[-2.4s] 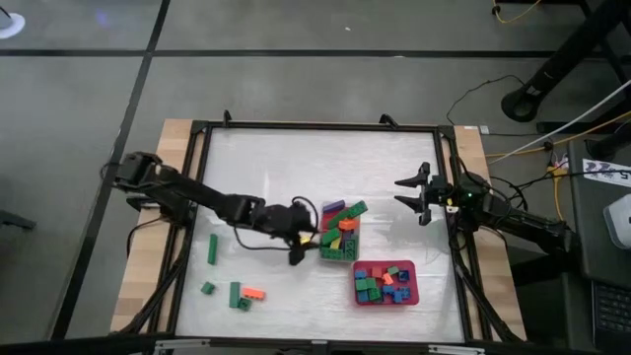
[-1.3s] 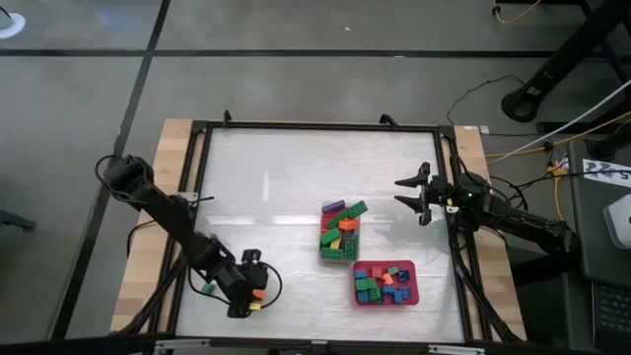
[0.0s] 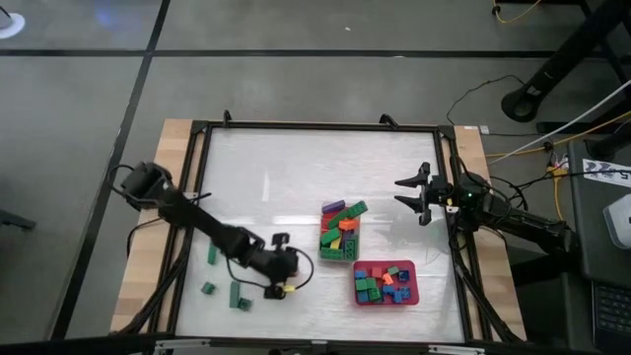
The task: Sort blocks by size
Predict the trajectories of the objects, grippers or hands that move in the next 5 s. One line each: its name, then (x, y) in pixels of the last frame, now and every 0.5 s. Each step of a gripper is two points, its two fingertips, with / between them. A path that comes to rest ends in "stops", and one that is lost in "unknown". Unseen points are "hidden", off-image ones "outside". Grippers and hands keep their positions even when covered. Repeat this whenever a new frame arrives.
long orange block: hidden hidden hidden (348, 243) (355, 258) (359, 267) stops
robot's left gripper: (296, 270)/(295, 274) (346, 242)/(345, 246) (354, 238)/(354, 243) (355, 239)/(355, 245) (355, 238)/(355, 246) (357, 238)/(356, 246) (363, 241)/(361, 257) (370, 260)/(366, 278) (364, 259)/(360, 276) (361, 260)/(357, 274) (361, 262)/(358, 270)

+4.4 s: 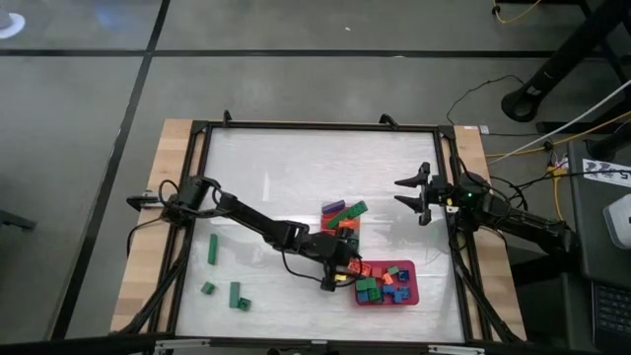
long orange block: (359, 267) (360, 267) (369, 267) (345, 237) (342, 230) stops
robot's left gripper: (361, 259)/(357, 275) (360, 262)/(358, 270) (368, 261)/(366, 270) (348, 233)/(347, 242) (339, 220)/(338, 229) (338, 223)/(337, 232) stops

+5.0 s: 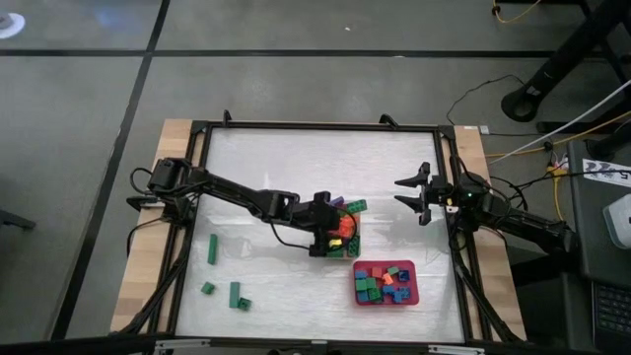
long green block: (213, 248) (213, 248) (213, 248) hidden hidden hidden hidden (292, 229) (319, 208) (332, 205) (333, 207)
robot's left gripper: (341, 222)/(340, 235) (339, 218)/(337, 236) (236, 217)/(250, 228) (219, 242)/(235, 251) (211, 251)/(225, 259) (219, 253)/(225, 258) (233, 248)/(238, 252) (288, 235)/(292, 240) (320, 209)/(322, 215) (327, 206)/(329, 213) (328, 208)/(329, 215)

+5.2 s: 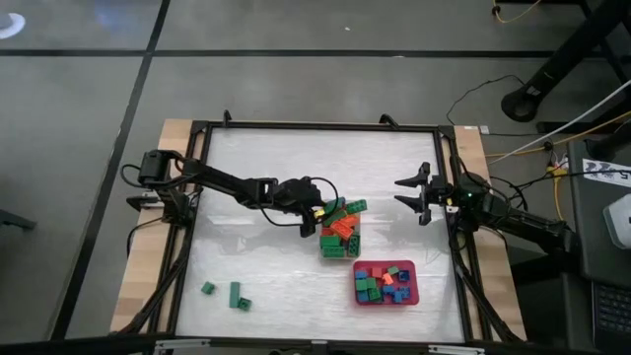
robot's left gripper: (328, 208)/(329, 215) (327, 208)/(328, 215) (327, 209)/(328, 216) (327, 209)/(328, 215) (328, 211)/(328, 225) (328, 208)/(328, 222) (273, 256)/(280, 265) (235, 295)/(247, 300) (236, 304)/(249, 309) (239, 301)/(252, 306) (242, 303)/(255, 308)

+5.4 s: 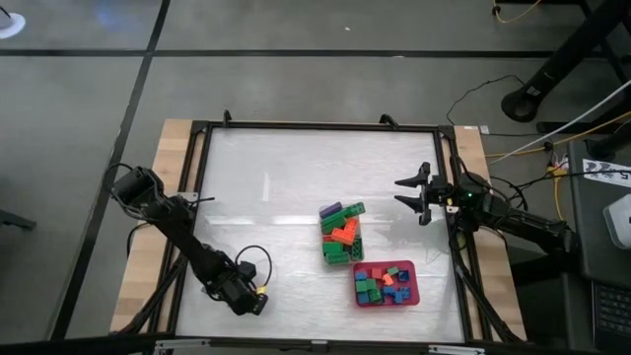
small green block: hidden hidden (301, 289) (323, 291) (354, 294) (362, 296) stops
robot's left gripper: (243, 303)/(254, 309) (250, 303)/(256, 306) (280, 297)/(285, 300) (337, 261)/(338, 268) (370, 277)/(370, 286) (368, 274)/(368, 292) (272, 283)/(282, 293) (227, 292)/(241, 297) (230, 293)/(243, 296) (233, 293)/(240, 294) (239, 292)/(245, 294)

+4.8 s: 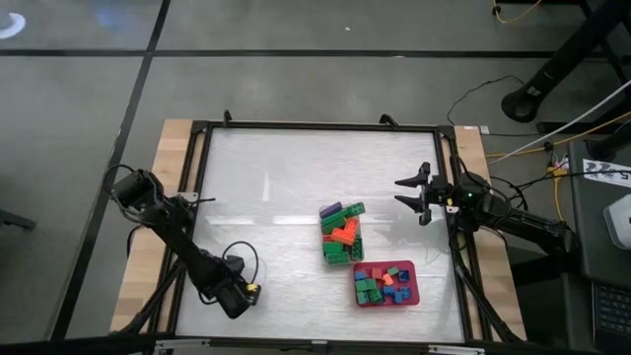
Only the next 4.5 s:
long green block: hidden hidden hidden (330, 213) (334, 218) (335, 221) stops
robot's left gripper: (236, 293)/(242, 295) (269, 278)/(273, 280) (312, 241)/(315, 244) (333, 211)/(335, 216) (342, 214)/(344, 219) (345, 216)/(346, 222) (344, 216)/(345, 222) (343, 215)/(344, 222) (343, 215)/(345, 223) (304, 239)/(306, 245)

